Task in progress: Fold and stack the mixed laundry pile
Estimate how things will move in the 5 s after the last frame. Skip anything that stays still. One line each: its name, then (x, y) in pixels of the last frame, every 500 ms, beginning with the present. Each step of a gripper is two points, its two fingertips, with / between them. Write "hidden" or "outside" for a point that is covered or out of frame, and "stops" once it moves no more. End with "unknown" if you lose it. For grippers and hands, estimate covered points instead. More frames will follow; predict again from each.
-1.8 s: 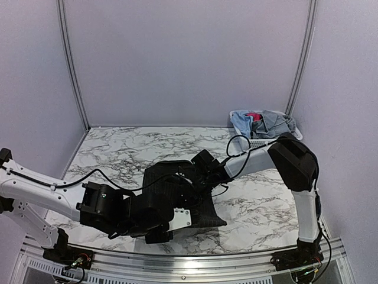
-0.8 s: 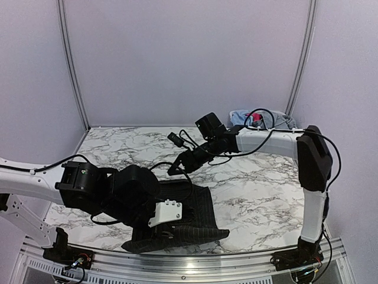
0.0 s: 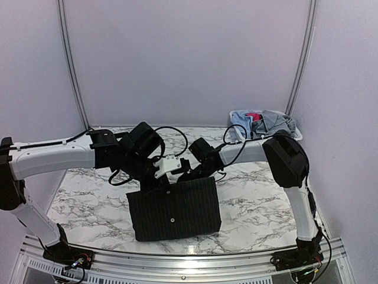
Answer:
black pinstriped shirt: (175, 210) (177, 206) (180, 202) (183, 199) (185, 200) stops
robot's left gripper: (169, 188)/(170, 189) (169, 182)/(169, 183) (177, 176)/(177, 176) (182, 175)/(182, 175) (188, 175)/(188, 175) (192, 178)/(192, 179) (192, 181)/(192, 182) (184, 155)/(192, 173) (154, 128)/(172, 136) (143, 179)/(157, 177) (153, 188)/(160, 188)
robot's right gripper: (173, 196)/(176, 195) (176, 192)/(181, 191) (197, 162)/(202, 164) (186, 180)/(190, 182) (186, 184)/(189, 185) (186, 184)/(188, 186) (189, 170)/(194, 172) (220, 145)/(227, 149) (229, 167)/(238, 170) (227, 183)/(234, 186) (220, 187)/(226, 189)

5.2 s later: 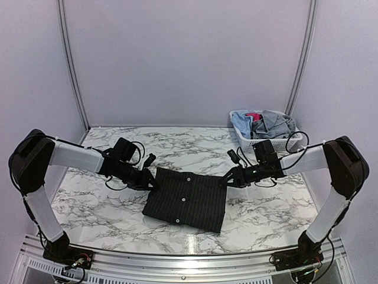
black pinstriped shirt: (187, 199) (191, 199) (190, 197) (188, 192) (186, 191) (184, 190) (184, 190) (184, 189) (185, 190) (185, 190) (185, 185)
robot's left gripper: (157, 188)/(159, 188) (163, 189)/(163, 189) (165, 190)/(165, 190) (156, 186)/(163, 184) (156, 158)/(170, 154) (170, 174)/(183, 167) (162, 164)/(174, 157) (161, 200)/(174, 193) (156, 190)/(168, 183) (175, 160)/(188, 153) (158, 168)/(172, 160)
robot's right gripper: (219, 182)/(222, 183) (224, 175)/(224, 175) (224, 188)/(224, 188) (221, 173)/(226, 174) (208, 153)/(214, 154) (185, 199)/(192, 200) (186, 195)/(192, 196) (188, 203)/(192, 206) (199, 193)/(203, 196) (192, 168)/(196, 172) (192, 164)/(196, 168)

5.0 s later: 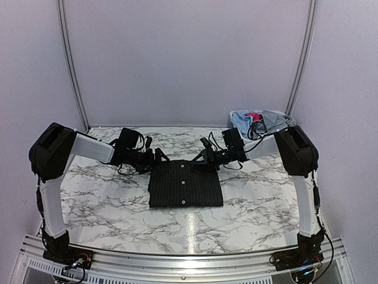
black pinstriped shirt: (185, 184) (185, 184) (185, 184) (185, 184) (185, 184) (185, 184) (187, 185) (190, 188) (193, 192) (196, 196) (222, 197)
robot's left gripper: (155, 168)/(169, 161) (179, 161)/(194, 173) (213, 196)/(219, 210) (218, 211)/(218, 211) (222, 204)/(224, 206) (214, 203)/(216, 209) (217, 209)/(217, 209) (222, 203)/(222, 203) (223, 204)/(223, 204) (211, 187)/(221, 209) (185, 169)/(206, 180)
robot's right gripper: (192, 163)/(196, 167) (219, 151)/(223, 156) (237, 178)/(242, 183) (235, 185)/(241, 194) (224, 188)/(231, 198) (229, 182)/(236, 194) (222, 181)/(230, 195) (217, 180)/(223, 195) (212, 183)/(215, 194) (215, 195)/(215, 195) (241, 195)/(241, 195)

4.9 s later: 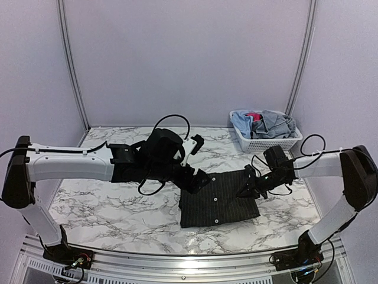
black pinstriped shirt: (217, 199) (262, 183) (292, 175) (230, 169) (194, 182) (193, 182) (193, 182) (193, 182) (191, 182) (196, 185) (202, 189)
robot's left gripper: (188, 167)/(209, 180) (161, 181)/(181, 187) (140, 182)/(159, 188) (126, 178)/(145, 180) (118, 180)/(137, 177) (155, 179)/(172, 179) (209, 183)/(227, 191) (211, 189)/(217, 192) (200, 188)/(201, 187) (210, 180)/(214, 174) (195, 177)/(210, 171)
robot's right gripper: (237, 195)/(237, 195) (277, 174)/(277, 174) (295, 158)/(295, 158) (210, 173)/(210, 173) (164, 179)/(177, 179) (214, 132)/(224, 139) (243, 152)/(252, 158) (246, 160)/(254, 166) (241, 176)/(248, 184) (229, 175)/(234, 183) (237, 170)/(245, 175)

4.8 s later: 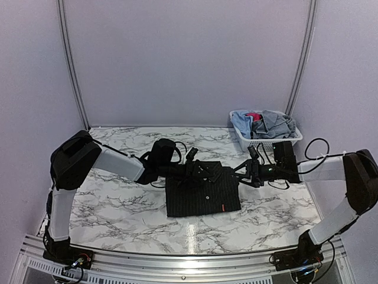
black pinstriped shirt: (202, 189) (202, 189) (202, 189) (202, 189) (202, 189) (202, 189) (202, 189) (201, 185) (199, 183) (198, 183) (195, 182)
robot's left gripper: (204, 184)/(213, 175) (166, 153)/(185, 149) (164, 170)/(177, 168) (166, 170)/(176, 170) (170, 171)/(178, 171) (170, 174)/(177, 175) (174, 175)/(174, 175) (170, 165)/(170, 165) (167, 172)/(167, 172) (154, 160)/(170, 160) (171, 176)/(191, 177)
robot's right gripper: (231, 172)/(238, 179) (237, 180)/(245, 183) (236, 193)/(239, 194) (238, 186)/(242, 187) (232, 173)/(236, 175) (230, 170)/(233, 171) (231, 170)/(231, 170) (230, 160)/(230, 160) (225, 168)/(225, 168) (230, 155)/(235, 157) (225, 185)/(230, 187)

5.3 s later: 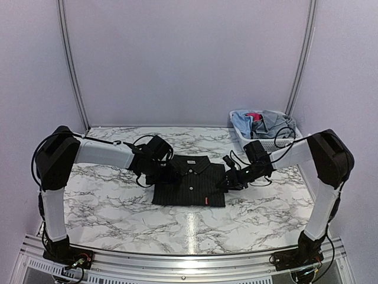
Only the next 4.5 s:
black pinstriped shirt: (190, 182) (170, 182) (166, 180) (143, 169) (107, 158) (105, 157) (103, 156) (103, 149) (105, 141) (105, 141)
robot's left gripper: (159, 181)/(180, 181) (123, 163)/(144, 162) (156, 174)/(179, 177) (128, 174)/(148, 171) (94, 162)/(111, 160) (85, 157)/(105, 155) (89, 188)/(109, 186) (95, 166)/(114, 165) (99, 156)/(116, 157) (102, 116)/(123, 115)
robot's right gripper: (217, 187)/(221, 188) (194, 173)/(203, 175) (245, 122)/(260, 127) (248, 134)/(264, 140) (248, 135)/(263, 141) (245, 134)/(259, 140) (244, 135)/(258, 141) (245, 135)/(259, 141) (243, 136)/(257, 143) (244, 129)/(259, 131)

